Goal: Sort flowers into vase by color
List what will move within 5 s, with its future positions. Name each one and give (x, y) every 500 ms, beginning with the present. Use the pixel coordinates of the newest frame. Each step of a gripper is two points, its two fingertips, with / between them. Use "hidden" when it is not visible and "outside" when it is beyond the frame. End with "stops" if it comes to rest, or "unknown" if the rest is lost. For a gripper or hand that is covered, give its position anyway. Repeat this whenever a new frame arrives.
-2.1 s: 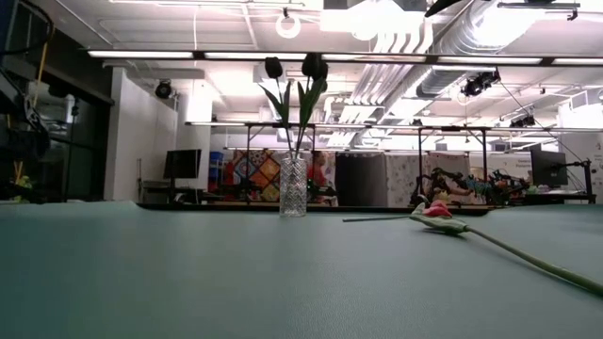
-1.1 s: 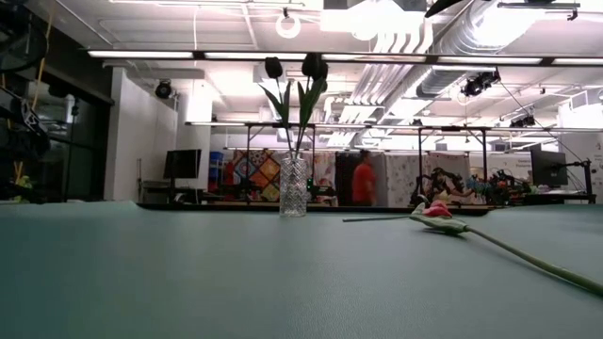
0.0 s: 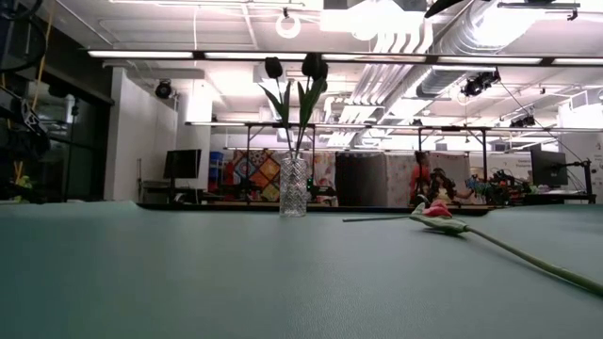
pink tulip with green stem: (490, 240) (490, 240) (490, 240) (490, 240) (490, 240) (490, 240) (490, 240) (467, 230) (429, 215) hidden hidden
robot's right gripper: outside/(426, 17) outside/(425, 17) outside/(425, 17) (389, 28)/(417, 50) (404, 121)/(429, 131) (434, 163)/(484, 179) (410, 226)/(459, 229) (426, 234)/(450, 234) (232, 37)/(233, 38) outside outside

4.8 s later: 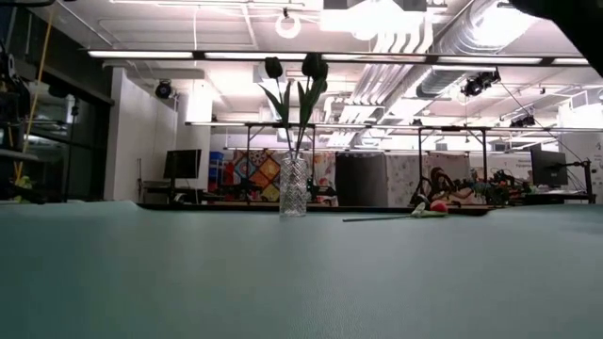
pink tulip with green stem: hidden hidden hidden hidden hidden hidden hidden hidden hidden (386, 51) (402, 49)

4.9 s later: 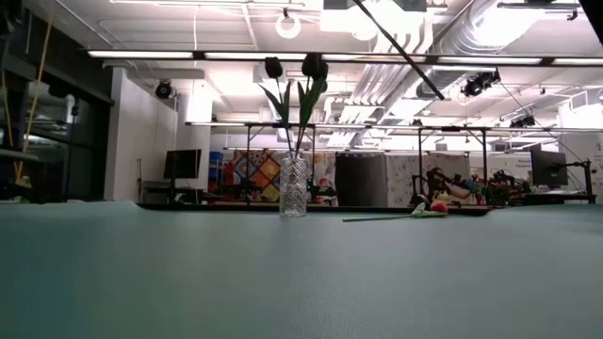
pink tulip with green stem: (399, 49) (418, 47) (420, 46) (422, 45) (424, 45) (424, 45) (424, 45) (426, 45) (424, 45) (417, 46) hidden

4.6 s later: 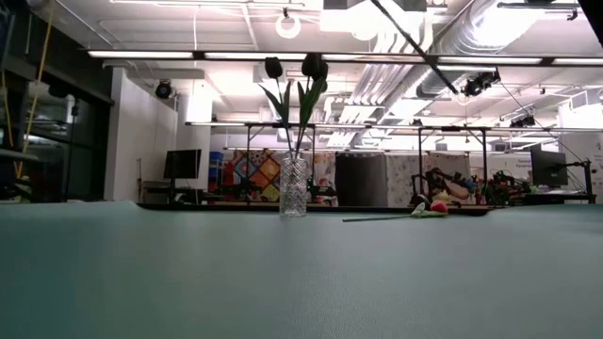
robot's right gripper: outside outside outside outside outside outside outside outside outside (344, 24)/(367, 57) (322, 75)/(334, 106)

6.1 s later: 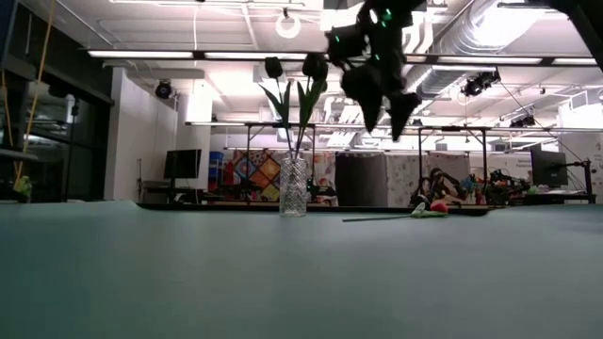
red tulip with green stem: (411, 214) (411, 214) (411, 214) (407, 183) (402, 152) hidden hidden hidden hidden hidden hidden
robot's left gripper: outside (237, 10)/(237, 10) (239, 15)/(239, 15) (240, 13)/(240, 13) outside outside outside outside outside outside outside
robot's right gripper: (371, 129)/(394, 138) (382, 177)/(408, 181) (413, 200)/(439, 203) (421, 217)/(444, 221) (422, 191)/(422, 192) (347, 53)/(347, 53) outside outside outside outside outside

